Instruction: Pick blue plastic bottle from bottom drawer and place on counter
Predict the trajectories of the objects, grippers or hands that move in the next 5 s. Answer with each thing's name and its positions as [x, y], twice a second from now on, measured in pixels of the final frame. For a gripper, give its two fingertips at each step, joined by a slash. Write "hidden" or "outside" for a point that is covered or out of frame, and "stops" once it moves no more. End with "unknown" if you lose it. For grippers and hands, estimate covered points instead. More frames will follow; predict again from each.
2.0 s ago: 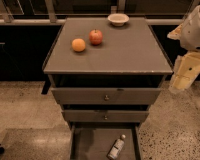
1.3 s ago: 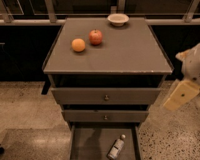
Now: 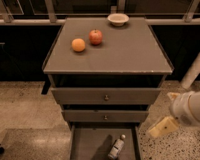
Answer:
robot gripper: [149, 136]/[147, 132] [140, 136]/[139, 133] [138, 136]/[137, 133] [133, 142]/[133, 139] [127, 148]/[126, 146] [126, 149]/[126, 146] [124, 150]/[124, 148] [121, 149]/[121, 147] [120, 150]/[121, 148] [118, 150]/[119, 148] [117, 150]/[118, 148]

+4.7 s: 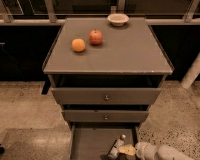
robot gripper: [117, 149]/[118, 148] [117, 150]/[118, 148] [113, 147]/[115, 147] [109, 145]/[111, 146] [108, 146]/[111, 147] [109, 148]/[111, 149] [109, 149]/[112, 151] [107, 148]/[111, 150] [106, 147]/[110, 150] [104, 145]/[108, 149] [103, 143]/[107, 147]

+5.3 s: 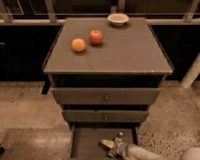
clear plastic bottle with blue label: [115, 146] [115, 146] [113, 145] [110, 145] [110, 145] [116, 144] [124, 143] [128, 143] [131, 144] stops
robot gripper: [102, 142]/[107, 146] [103, 141]/[107, 146] [105, 141]/[107, 145] [106, 142]/[108, 144] [106, 141]/[108, 144] [112, 140]/[114, 142] [121, 139]/[123, 141] [125, 139]/[127, 140] [129, 140]/[130, 140] stops

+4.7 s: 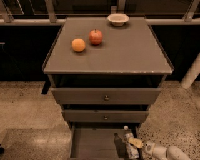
clear plastic bottle with blue label: [131, 144] [133, 144] [133, 143] [132, 141] [132, 141] [136, 133] [137, 126] [137, 119] [137, 115] [138, 109] [139, 95]
robot gripper: [128, 140]/[130, 139] [129, 140]/[131, 138] [128, 141]/[130, 137] [127, 137]/[129, 133] [128, 137]/[129, 133] [130, 131]/[132, 126] [131, 123]/[133, 118] [130, 117]/[132, 110] [130, 114]/[132, 106] [130, 108]/[133, 100] [131, 94]/[134, 85]

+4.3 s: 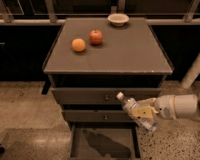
clear plastic bottle with blue label: [138, 113] [139, 100] [140, 86] [141, 77] [142, 75] [144, 70] [147, 60] [149, 53] stops
robot gripper: [130, 112]/[132, 104] [131, 98]/[133, 90] [131, 84]/[134, 76] [132, 75]/[135, 66] [133, 74]/[137, 65] [136, 69]/[139, 60] [139, 58]/[142, 51] [142, 49]/[144, 44] stops

